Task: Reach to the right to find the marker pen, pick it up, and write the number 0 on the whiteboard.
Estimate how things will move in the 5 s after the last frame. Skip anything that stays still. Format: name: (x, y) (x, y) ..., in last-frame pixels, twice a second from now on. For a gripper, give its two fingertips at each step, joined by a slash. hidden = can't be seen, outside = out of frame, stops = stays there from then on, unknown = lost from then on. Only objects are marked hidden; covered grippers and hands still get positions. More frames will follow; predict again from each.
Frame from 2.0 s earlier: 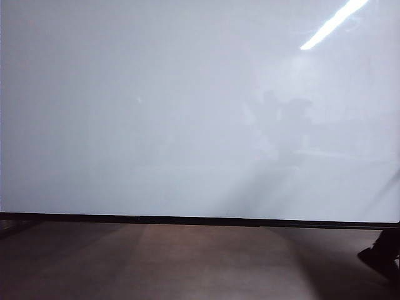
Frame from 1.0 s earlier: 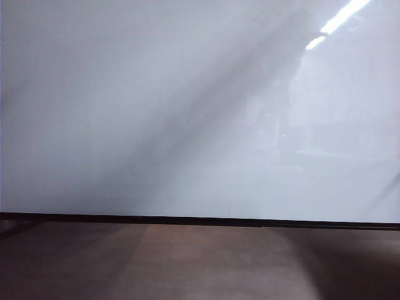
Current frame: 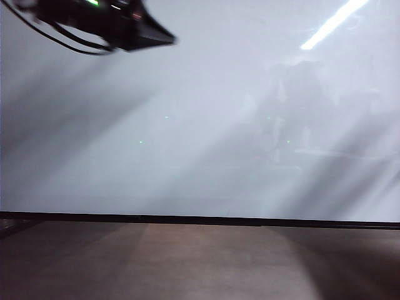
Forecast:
left gripper: (176, 41)/(174, 38) (249, 43)/(248, 40) (280, 62)/(280, 59) (286, 64)/(285, 61) (285, 69)/(284, 66) (283, 76)/(283, 73) (283, 79)/(283, 76) outside outside outside outside

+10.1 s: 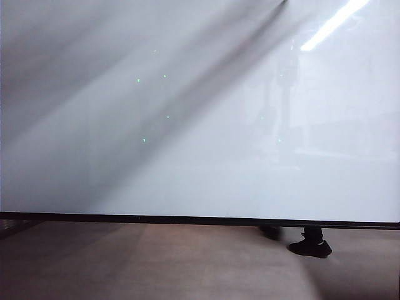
marker pen: hidden (298, 2) (309, 4) (313, 6) (320, 8) (325, 9) (331, 9) hidden hidden hidden hidden
right gripper: outside outside outside (317, 2)/(327, 1) (324, 3)/(335, 1) (330, 3)/(340, 2) (334, 4)/(346, 2) outside outside outside outside

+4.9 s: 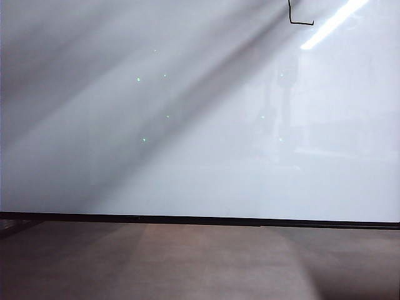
marker pen: hidden hidden hidden hidden (317, 2) (326, 6) (329, 11) hidden hidden hidden hidden

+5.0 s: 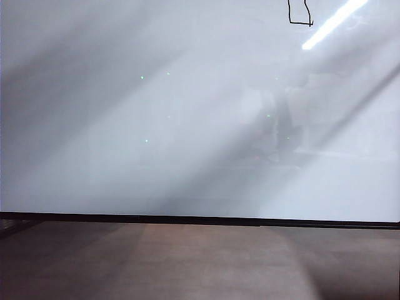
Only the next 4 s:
marker pen: hidden hidden hidden hidden hidden (358, 136) (357, 154) (365, 143) (390, 89)
left gripper: outside outside outside outside outside (13, 140)/(13, 134) (15, 140)/(15, 135) (8, 168)/(9, 163) outside
right gripper: outside outside outside outside outside (374, 135)/(378, 131) (376, 155)/(380, 151) (380, 152)/(384, 149) outside

